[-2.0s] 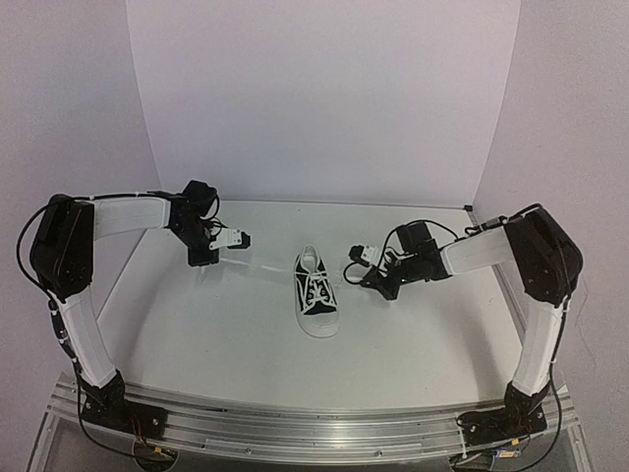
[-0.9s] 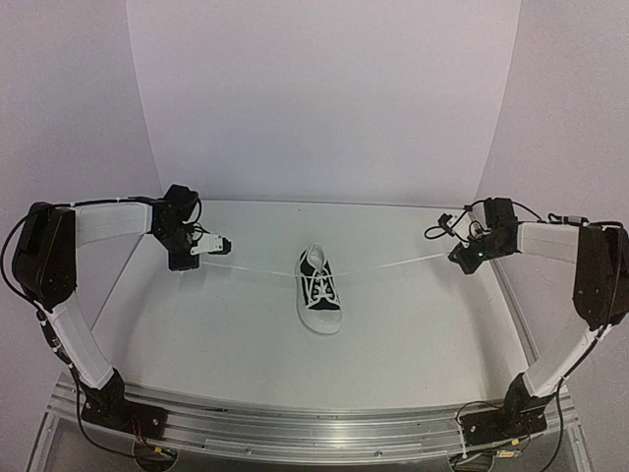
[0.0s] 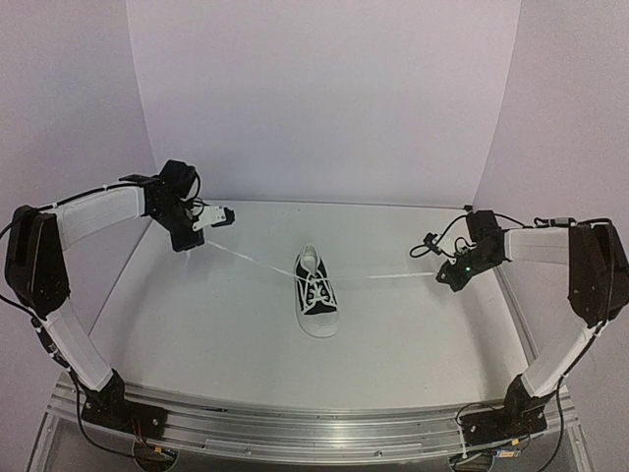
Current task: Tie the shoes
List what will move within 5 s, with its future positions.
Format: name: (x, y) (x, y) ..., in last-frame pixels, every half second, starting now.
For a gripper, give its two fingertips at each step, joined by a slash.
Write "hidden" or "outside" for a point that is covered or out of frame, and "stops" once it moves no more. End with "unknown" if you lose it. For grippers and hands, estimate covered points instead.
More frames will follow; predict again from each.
white shoelace: (313, 279) (312, 281) (311, 281) (311, 281) (312, 281) (312, 281) (312, 281) (312, 282) (312, 282) (315, 288) (322, 293)
robot's left gripper: (199, 242)/(199, 242) (189, 260)/(189, 260) (213, 216)/(213, 216) (229, 213)/(229, 213) (229, 208)/(229, 208) (229, 208)/(229, 208) (229, 208)/(229, 208) (229, 208)/(229, 208) (229, 208)/(229, 208) (230, 258)/(232, 268) (264, 258)/(270, 280)
robot's right gripper: (439, 278)/(439, 278) (442, 281)/(443, 280) (427, 307)/(430, 300) (415, 294)/(427, 271) (302, 249)/(313, 228) (281, 262)/(288, 251) (284, 261)/(287, 257) (291, 270)/(293, 266) (290, 269)/(293, 265) (293, 265)/(293, 265) (297, 264)/(297, 263)

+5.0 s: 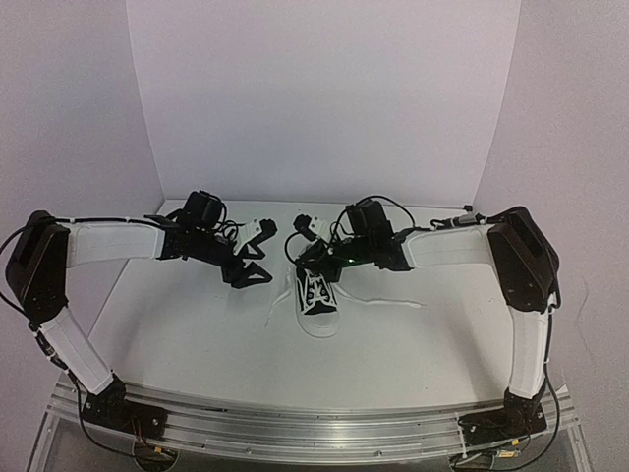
robot's left gripper: (264, 258)/(270, 280) (293, 265)/(300, 279) (301, 274)/(301, 274) (305, 279)/(305, 279) (308, 278)/(308, 278) (308, 278)/(309, 278) (308, 278)/(308, 278) (307, 278)/(309, 282) (293, 266)/(297, 281) (304, 273)/(305, 283) (309, 272)/(309, 277)
robot's right gripper: (297, 264)/(297, 263) (300, 265)/(300, 264) (300, 264)/(301, 262) (302, 268)/(309, 256) (305, 249)/(325, 249) (302, 263)/(321, 263) (299, 262)/(312, 262) (304, 263)/(305, 263) (302, 273)/(302, 273) (302, 268)/(302, 267) (302, 267)/(302, 267)

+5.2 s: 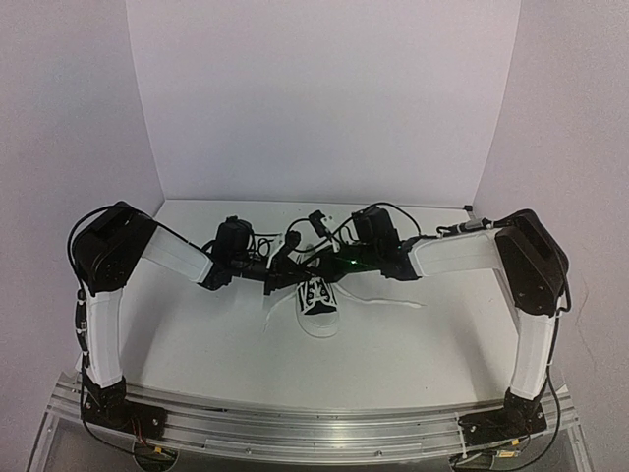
white shoelace: (323, 295) (323, 294) (323, 294) (323, 294) (323, 294) (323, 293) (311, 283) (307, 283) (306, 285) stops
robot's right gripper: (302, 266)/(302, 266) (299, 266)/(309, 262) (354, 230)/(381, 228) (402, 298)/(423, 290) (396, 309)/(414, 297) (401, 301)/(401, 301) (323, 222)/(323, 222) (282, 236)/(282, 236) (278, 247)/(289, 250) (287, 232)/(302, 237) (320, 246)/(331, 243)

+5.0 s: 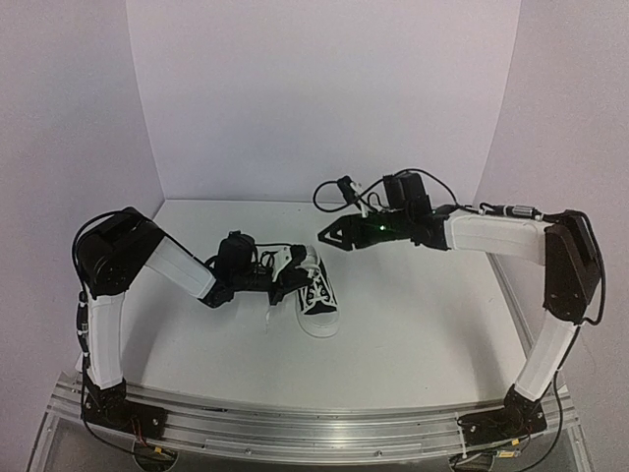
robot's left gripper: (311, 280)/(311, 280) (311, 280)/(311, 280) (311, 280)/(311, 280) (311, 280)/(311, 280) (295, 259)/(301, 293) (257, 244)/(259, 266) (253, 270)/(253, 283) (251, 282)/(251, 282) (260, 289)/(260, 289) (306, 294)/(306, 294) (338, 298)/(338, 298)
robot's right gripper: (320, 239)/(331, 236) (305, 270)/(313, 263) (305, 270)/(308, 268) (307, 271)/(307, 271) (308, 269)/(309, 269) (309, 269)/(309, 269) (309, 269)/(309, 269) (308, 267)/(308, 267) (308, 264)/(308, 264) stops

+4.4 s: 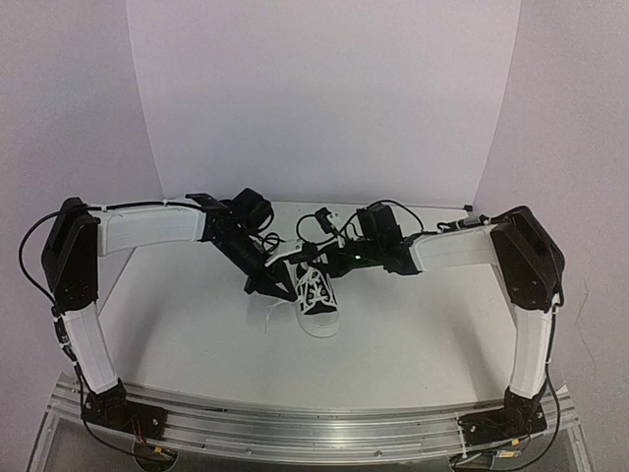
robot's left gripper: (295, 298)/(295, 298) (332, 299)/(332, 299) (337, 289)/(338, 314) (318, 275)/(318, 300) (291, 259)/(295, 269) (305, 264)/(308, 272) stops
robot's right gripper: (309, 263)/(309, 262) (311, 261)/(311, 261) (308, 262)/(308, 261) (307, 262)/(307, 262) (306, 263)/(307, 263) (306, 263)/(306, 263) (305, 262)/(305, 262) (303, 262)/(308, 259) (307, 259)/(320, 251) (304, 300)/(317, 289) (304, 294)/(311, 289)

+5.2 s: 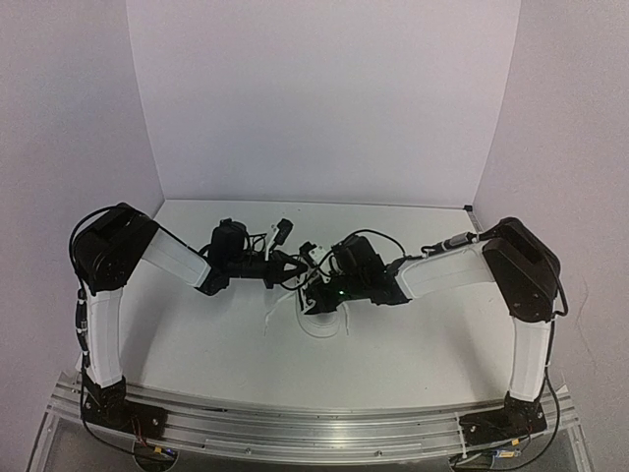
robot's left gripper: (305, 267)/(306, 268) (303, 276)/(303, 276) (302, 291)/(302, 291) (295, 301)/(290, 323) (286, 281)/(284, 307) (293, 230)/(294, 241) (307, 266)/(309, 273) (305, 269)/(308, 275) (306, 281)/(307, 286) stops
robot's right gripper: (306, 293)/(307, 292) (321, 288)/(321, 288) (319, 285)/(319, 285) (317, 285)/(318, 284) (316, 285)/(317, 285) (317, 285)/(317, 285) (317, 285)/(317, 285) (316, 287)/(316, 287) (314, 289)/(314, 289) stops

